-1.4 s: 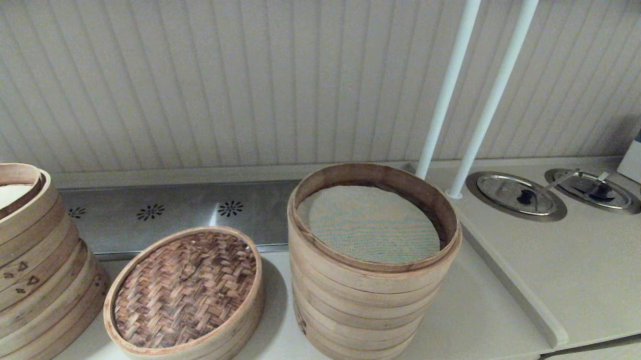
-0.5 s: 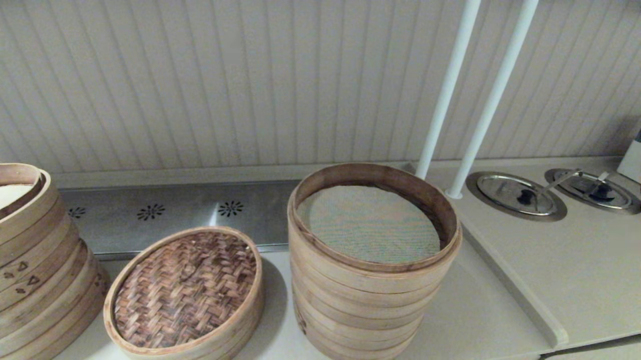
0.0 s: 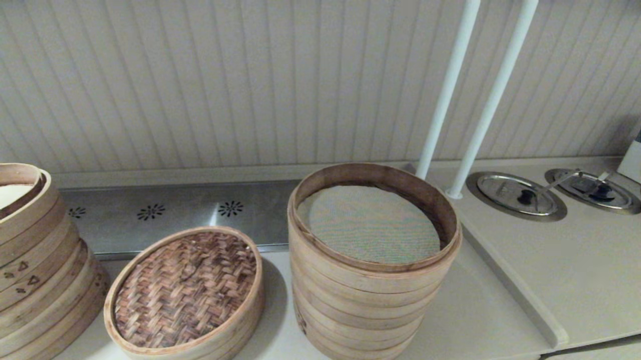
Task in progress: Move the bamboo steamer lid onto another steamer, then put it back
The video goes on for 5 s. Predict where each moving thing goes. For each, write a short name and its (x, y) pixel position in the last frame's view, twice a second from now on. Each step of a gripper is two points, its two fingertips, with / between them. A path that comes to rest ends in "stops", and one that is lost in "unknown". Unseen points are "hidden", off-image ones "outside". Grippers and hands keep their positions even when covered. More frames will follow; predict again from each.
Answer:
woven bamboo steamer lid: (184, 294) (184, 294) (184, 294) (184, 294) (184, 294) (184, 294) (184, 294) (182, 291) (175, 272) (168, 253) (164, 226)
robot's left gripper: outside (76, 304)/(77, 305) (144, 272)/(145, 272) (156, 266)/(182, 275) (169, 265)/(206, 277) (168, 266)/(207, 277) (185, 272)/(189, 274) (186, 266)/(187, 266) (184, 248)/(185, 249) (176, 220)/(176, 220) (162, 185)/(162, 185)

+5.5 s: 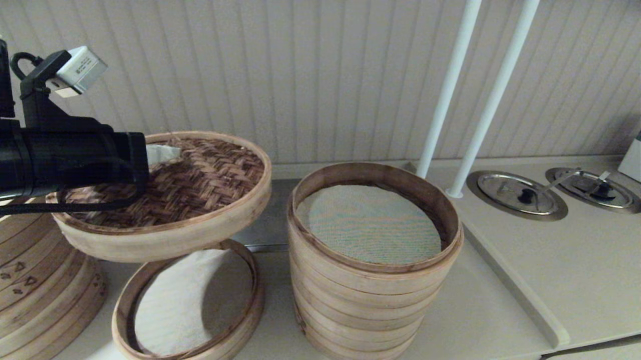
woven bamboo steamer lid: (160, 197) (213, 181) (270, 178) (321, 183) (356, 195) (373, 203) (377, 206) (379, 206) stops
robot's left gripper: (175, 151)/(176, 151) (219, 130)/(220, 130) (279, 130)/(279, 130) (327, 138)/(328, 138) (359, 149)/(360, 149) (374, 161)/(375, 161) (381, 166)/(382, 166) (380, 167)/(382, 167) (380, 163)/(381, 163) (381, 171)/(382, 171) (383, 173)/(384, 173)

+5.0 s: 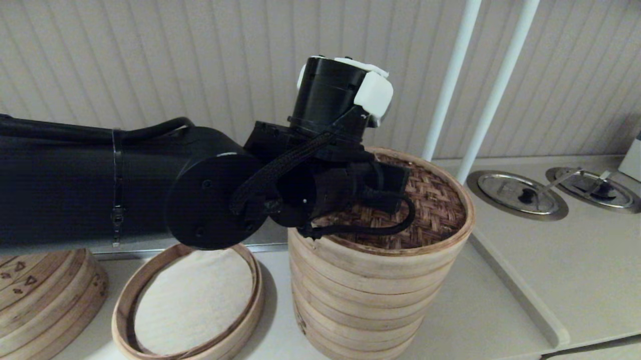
robot's left gripper: (383, 173)/(384, 173) (364, 175)/(399, 184) (323, 138)/(380, 149) (209, 138)/(243, 142) (97, 228)/(98, 228) (39, 348)/(40, 348) outside outside outside stops

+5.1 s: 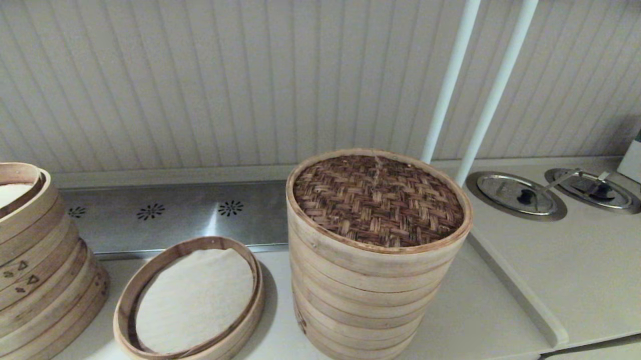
robot's left gripper: outside outside outside outside (63, 151)/(63, 151) (243, 126)/(244, 126) (311, 143)/(346, 154) (343, 151)/(403, 170) (354, 160)/(419, 180) (356, 169)/(422, 189) (356, 164)/(421, 182)

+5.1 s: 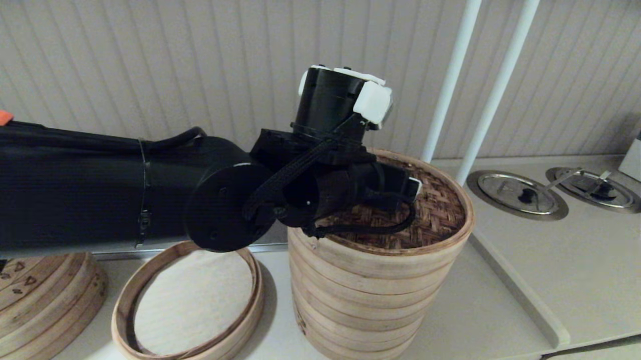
woven bamboo steamer lid: (380, 213) (380, 213) (380, 213) (379, 209) (381, 195) (344, 179) (243, 175) (135, 198) (122, 244) (124, 269) (138, 281)
robot's left gripper: (357, 164)/(419, 182) (378, 173)/(391, 177) (381, 175)/(382, 176) (380, 166)/(381, 167) (375, 147)/(377, 148) (346, 129)/(347, 130) (251, 126)/(252, 126) (149, 143)/(150, 143) (126, 192)/(127, 192) (139, 221)/(140, 221) (152, 236)/(153, 236)

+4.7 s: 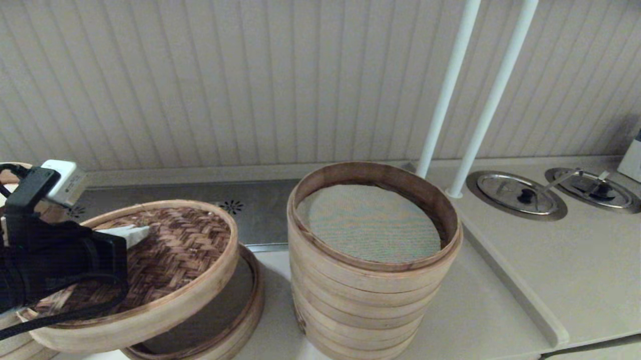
woven bamboo steamer lid: (126, 275) (144, 284) (157, 286) (163, 285) (169, 287) (172, 289) (173, 292) (177, 288) (181, 284) (185, 279) (184, 289)
robot's left gripper: (142, 227)/(143, 227) (158, 240)/(159, 240) (167, 246)/(168, 246) (175, 248)/(176, 248) (180, 247)/(181, 247) (183, 249)/(184, 249) (184, 254)/(185, 254) (184, 234)/(184, 234) (192, 236)/(193, 236) (195, 244)/(196, 244) (189, 262)/(190, 263)

